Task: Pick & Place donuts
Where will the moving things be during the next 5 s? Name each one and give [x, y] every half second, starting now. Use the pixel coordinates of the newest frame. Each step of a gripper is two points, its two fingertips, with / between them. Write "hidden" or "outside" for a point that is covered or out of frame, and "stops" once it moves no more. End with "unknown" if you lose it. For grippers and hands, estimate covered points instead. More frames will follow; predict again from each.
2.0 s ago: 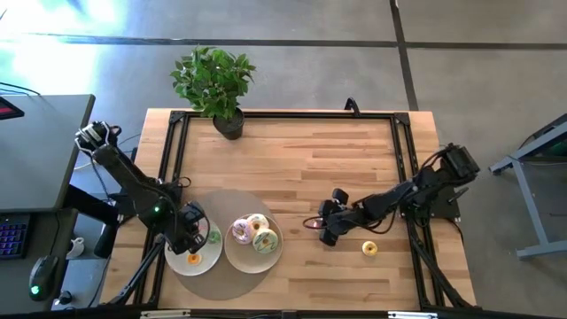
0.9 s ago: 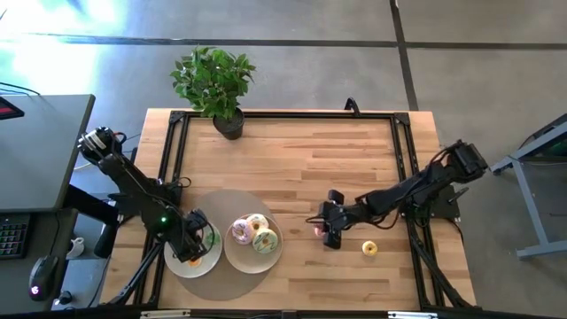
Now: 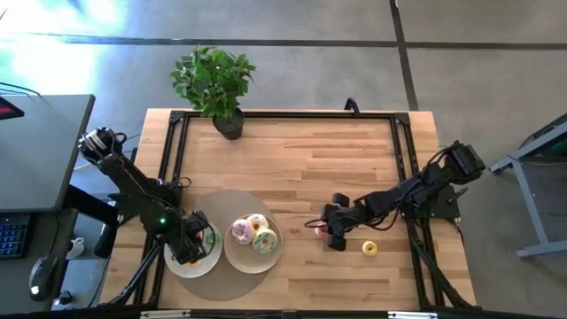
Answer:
small pink donut: [199, 235] hidden hidden hidden hidden [217, 234] stops
robot's left gripper: [197, 235]/[201, 243] [204, 236]/[206, 245] [211, 238]/[212, 248] [209, 241]/[209, 250] [211, 238]/[212, 248] [208, 241]/[209, 251] [211, 239]/[212, 248] [214, 235]/[216, 245] stops
robot's right gripper: [322, 230]/[323, 223] [288, 219]/[288, 210] [237, 231]/[236, 223] [207, 238]/[207, 229] [212, 237]/[212, 229] [213, 239]/[212, 231] [250, 217]/[248, 208] [308, 227]/[308, 218] [324, 233]/[326, 225] [326, 229]/[327, 226] [312, 230]/[312, 229]

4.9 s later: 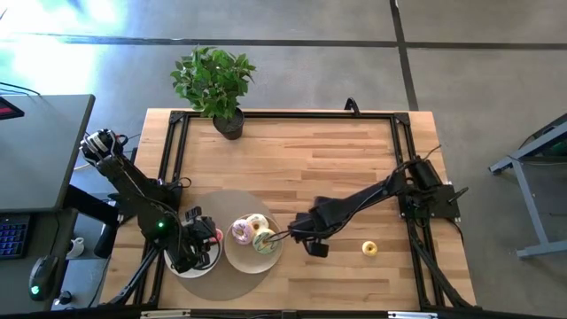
small pink donut: hidden [269, 218] [253, 221] [252, 220] [252, 220] [252, 221] [252, 222] [246, 218] [213, 229] [190, 240] [185, 240]
robot's left gripper: [216, 234]/[218, 243] [222, 229]/[225, 238] [233, 217]/[236, 226] [243, 212]/[247, 220] [244, 212]/[248, 220] [245, 215]/[248, 222] [248, 222]/[248, 223] [241, 220]/[241, 220] [209, 230]/[209, 230] [188, 242]/[188, 242] [174, 244]/[178, 247]
robot's right gripper: [318, 230]/[318, 229] [276, 218]/[276, 217] [255, 220]/[255, 220] [254, 219]/[254, 219] [256, 218]/[256, 218] [253, 220]/[253, 219] [251, 222]/[251, 221] [256, 223]/[255, 212] [259, 223]/[258, 209] [258, 221]/[258, 207] [259, 226]/[257, 212]

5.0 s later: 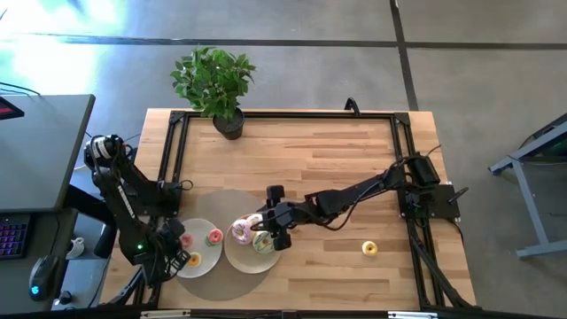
robot's left gripper: [174, 244]/[178, 247] [193, 241]/[197, 248] [213, 234]/[215, 243] [214, 237]/[216, 245] [208, 242]/[208, 243] [194, 244]/[194, 245] [192, 236]/[193, 239] [197, 234]/[200, 243] [217, 223]/[220, 232] [225, 215]/[229, 223] [225, 218]/[229, 227]
robot's right gripper: [259, 226]/[257, 212] [259, 227]/[257, 212] [259, 229]/[257, 215] [259, 230]/[257, 215] [259, 229]/[257, 215] [259, 229]/[257, 215] [259, 229]/[257, 215] [259, 228]/[257, 214] [309, 239]/[308, 226] [361, 254]/[366, 244] [369, 253]/[375, 245]

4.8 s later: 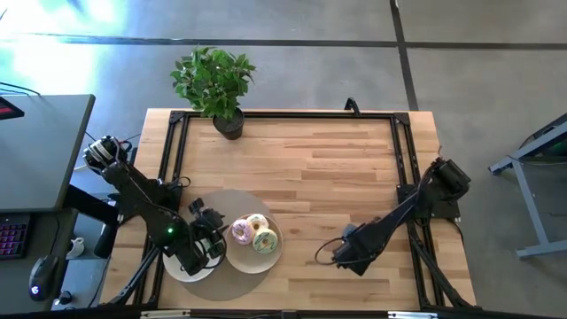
small yellow donut: hidden hidden [275, 237] [271, 226] [270, 218] [267, 221] [237, 243] [210, 262] [207, 260] stops
robot's left gripper: [225, 217]/[229, 226] [225, 218]/[230, 226] [239, 225]/[242, 234] [258, 221]/[261, 231] [268, 212]/[270, 221] [267, 219]/[268, 219] [232, 251]/[232, 251] [205, 268]/[205, 268] [210, 262]/[210, 262] [207, 259]/[207, 259] [210, 256]/[210, 256]
robot's right gripper: [369, 253]/[375, 244] [367, 249]/[368, 248] [295, 240]/[295, 239] [269, 227]/[269, 226] [271, 222]/[271, 222] [274, 222]/[273, 214] [278, 219]/[277, 207] [277, 220]/[277, 208] [277, 222]/[277, 210] [277, 223]/[276, 211] [271, 222]/[270, 209]

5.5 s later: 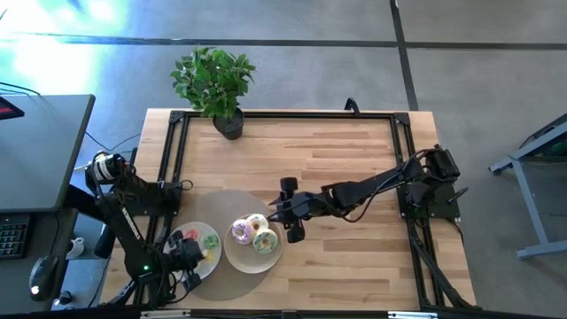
robot's left gripper: [204, 257]/[204, 258] [191, 255]/[195, 262] [190, 253]/[194, 261] [201, 222]/[205, 230] [198, 183]/[201, 191] [209, 209]/[209, 217] [228, 197]/[229, 205] [219, 177]/[219, 184] [220, 174]/[220, 182] [220, 178]/[221, 186] [220, 179]/[220, 187]
robot's right gripper: [270, 218]/[269, 205] [265, 217]/[263, 204] [262, 211]/[260, 199] [278, 198]/[277, 186] [319, 178]/[320, 166] [341, 175]/[340, 164] [348, 168]/[347, 157] [349, 170]/[347, 160] [353, 174]/[351, 164] [355, 179]/[353, 170] [355, 171]/[355, 162]

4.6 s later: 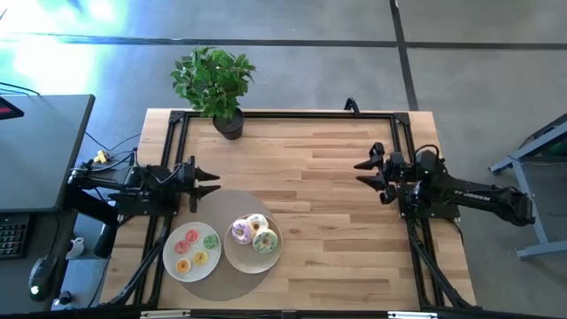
robot's right gripper: [356, 177]/[353, 167] [355, 167]/[356, 159] [355, 160]/[357, 152] [357, 155]/[360, 148] [360, 149]/[365, 142] stops

